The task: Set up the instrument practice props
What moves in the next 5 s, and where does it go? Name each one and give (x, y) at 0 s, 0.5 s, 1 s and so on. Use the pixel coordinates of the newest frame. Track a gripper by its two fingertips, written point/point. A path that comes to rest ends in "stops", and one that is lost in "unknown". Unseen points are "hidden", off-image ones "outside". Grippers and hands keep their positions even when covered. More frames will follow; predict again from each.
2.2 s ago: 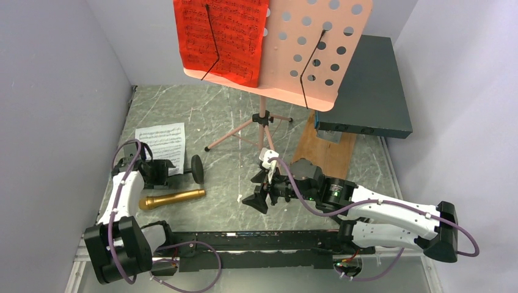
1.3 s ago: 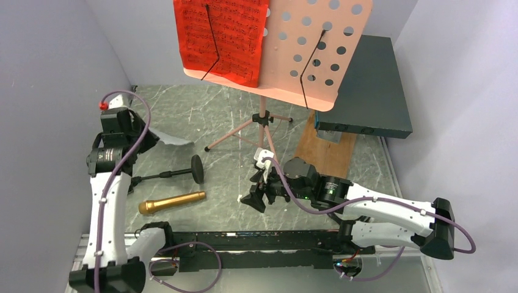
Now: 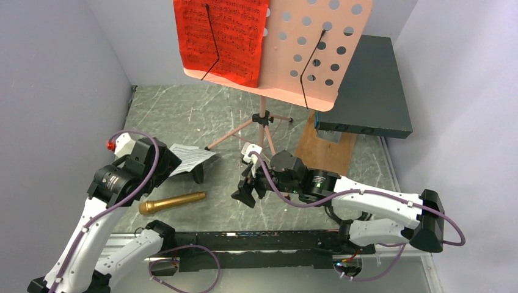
white sheet music: (185, 160) (185, 160) (185, 160) (178, 148) (204, 166) (226, 181) (234, 166) (211, 141) (190, 147) (176, 164) (182, 164)
robot's left gripper: (155, 180)/(175, 160) (163, 194)/(169, 168) (179, 180)/(179, 166) (180, 140)/(180, 140) (208, 169)/(208, 169) (214, 190)/(214, 190) (212, 185)/(212, 185) (191, 156)/(191, 156) (175, 149)/(175, 149) (179, 155)/(179, 155) (181, 163)/(181, 163)
robot's right gripper: (232, 195)/(241, 175) (232, 195)/(241, 175) (235, 194)/(244, 173) (240, 194)/(249, 174) (247, 182)/(257, 158) (250, 186)/(259, 160) (253, 186)/(264, 163) (232, 163)/(247, 163) (212, 152)/(222, 163) (202, 144)/(206, 159) (209, 145)/(211, 153)

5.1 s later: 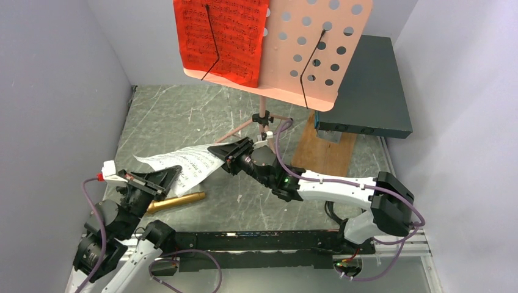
white sheet music: (183, 164) (200, 167) (219, 172) (237, 178) (261, 181) (251, 177) (231, 155) (232, 144) (237, 124) (245, 91) (259, 62)
robot's left gripper: (179, 165)/(179, 165) (156, 193)/(162, 179) (148, 185)/(166, 180) (191, 170)/(204, 182) (218, 155)/(224, 173) (225, 163)/(224, 165) (208, 145)/(208, 145) (218, 143)/(218, 143) (213, 113)/(213, 113) (225, 84)/(225, 84) (231, 45)/(231, 45)
robot's right gripper: (210, 148)/(210, 151) (216, 148)/(216, 148) (228, 169)/(228, 169) (253, 183)/(253, 183) (273, 193)/(273, 193) (265, 184)/(265, 184) (271, 155)/(279, 143) (301, 89)/(319, 85) (300, 55)/(315, 57) (305, 57)/(305, 57) (306, 57)/(306, 57)

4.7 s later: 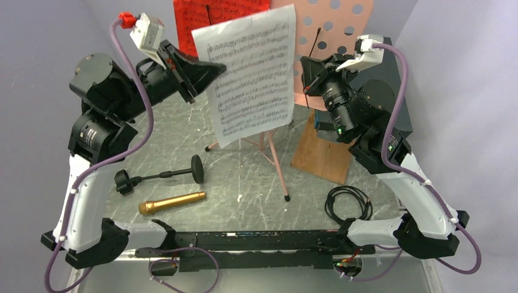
white sheet music: (248, 74) (267, 54) (279, 42) (288, 36) (293, 40) (296, 41) stops
robot's left gripper: (225, 65)/(225, 65) (241, 37)/(241, 37) (255, 17)/(255, 17) (255, 7)/(255, 7) (267, 17)/(267, 17) (270, 17)/(270, 17) (268, 13)/(272, 22) (250, 9)/(266, 43) (211, 87)/(228, 112) (188, 171)/(210, 173) (143, 153)/(170, 151)
robot's right gripper: (305, 57)/(305, 57) (304, 57)/(305, 57) (303, 57)/(303, 57) (302, 57)/(302, 57) (301, 57)/(301, 57) (299, 58)/(299, 58) (298, 60)/(307, 58) (315, 79)/(336, 70) (274, 172)/(287, 146) (244, 198)/(256, 177) (208, 180)/(230, 171)

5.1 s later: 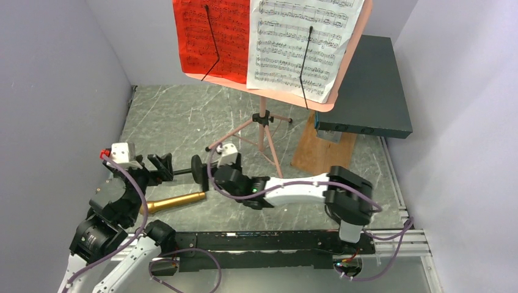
black microphone stand: (164, 175) (166, 169) (174, 159) (190, 161) (200, 169) (204, 174) (208, 178) (217, 185) (232, 182) (247, 171) (250, 170)
robot's left gripper: (142, 155)/(169, 153) (132, 159)/(160, 156) (134, 158)/(163, 156) (125, 156)/(153, 150) (146, 169)/(172, 157) (158, 160)/(175, 150) (165, 156)/(179, 152) (200, 145)/(211, 154) (226, 141)/(232, 154) (245, 147)/(248, 161) (244, 142)/(253, 168)
robot's right gripper: (201, 176)/(223, 169) (190, 169)/(207, 166) (214, 164)/(217, 165) (225, 169)/(227, 170) (233, 177)/(235, 178) (235, 179)/(237, 180) (229, 181)/(238, 181) (227, 184)/(245, 172) (247, 183)/(265, 168) (251, 180)/(268, 166) (256, 175)/(274, 162)

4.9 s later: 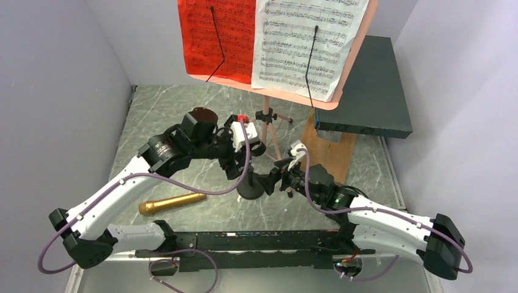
gold microphone: (171, 202) (171, 202) (171, 202) (171, 202) (160, 185) (138, 145) (168, 141) (196, 145) (203, 141) (207, 144) (210, 148)
robot's left gripper: (245, 142)/(253, 168) (212, 133)/(234, 150) (156, 151)/(181, 141) (163, 207)/(169, 184) (171, 204)/(171, 200) (132, 147)/(137, 140) (192, 129)/(198, 135) (211, 142)/(211, 152) (215, 141)/(214, 150) (217, 146)/(216, 154) (219, 147)/(218, 160)
robot's right gripper: (256, 176)/(274, 163) (259, 177)/(277, 164) (259, 179)/(276, 165) (260, 180)/(276, 166) (260, 180)/(276, 167) (263, 177)/(280, 164) (265, 174)/(282, 156) (252, 148)/(262, 125) (206, 146)/(215, 126) (195, 132)/(201, 118) (194, 134)/(200, 122)

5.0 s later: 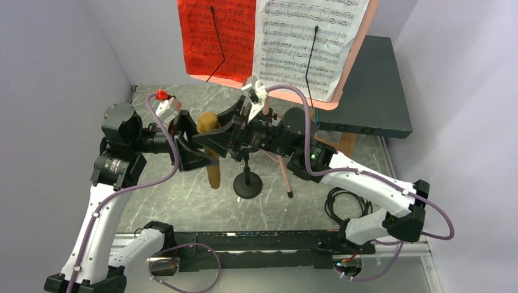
gold microphone: (210, 148) (258, 152) (285, 158) (280, 155) (276, 150) (265, 133) (260, 125) (258, 122) (253, 119) (246, 115) (241, 119)
robot's left gripper: (220, 146)/(218, 161) (206, 144)/(215, 168) (224, 137)/(233, 151) (240, 141)/(249, 158) (242, 149)/(248, 161) (240, 152)/(245, 164) (234, 144)/(243, 162) (234, 142)/(242, 162) (237, 147)/(241, 156) stops
robot's right gripper: (194, 134)/(200, 122) (246, 138)/(253, 123) (272, 148)/(280, 135) (270, 150)/(278, 136) (262, 142)/(271, 128) (245, 121)/(256, 107) (243, 115)/(254, 100) (240, 114)/(251, 99) (235, 111)/(246, 96) (226, 106)/(237, 90) (217, 118)/(227, 103)

